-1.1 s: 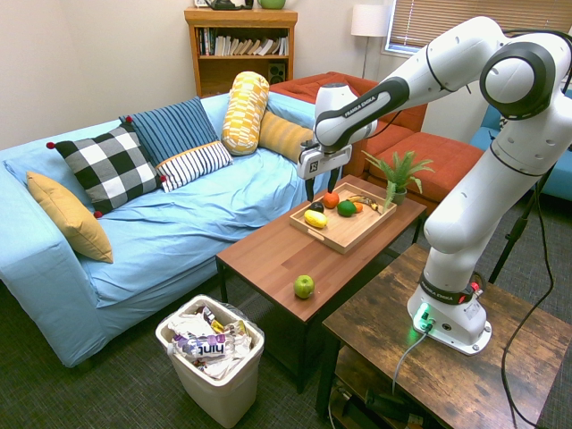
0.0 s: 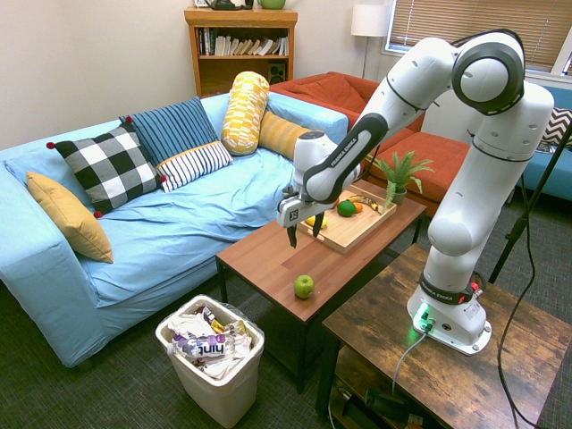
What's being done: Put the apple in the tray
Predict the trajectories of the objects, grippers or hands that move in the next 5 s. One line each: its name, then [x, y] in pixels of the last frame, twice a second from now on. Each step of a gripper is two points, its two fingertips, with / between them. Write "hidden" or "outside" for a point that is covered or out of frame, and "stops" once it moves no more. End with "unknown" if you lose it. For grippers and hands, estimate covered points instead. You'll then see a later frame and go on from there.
green apple: [304, 287] [304, 287] [304, 287] [304, 287] [304, 286] [311, 262] [322, 222] [336, 204] [339, 201] [344, 207] [347, 215]
robot gripper: [294, 248]/[315, 237] [294, 272]/[315, 260] [295, 289]/[316, 276] [294, 294]/[315, 281] [295, 294]/[314, 282] [302, 269]/[320, 259] [313, 230]/[332, 221] [327, 208]/[346, 201] [330, 204]/[348, 199] [335, 210]/[353, 206] [338, 219]/[356, 215]

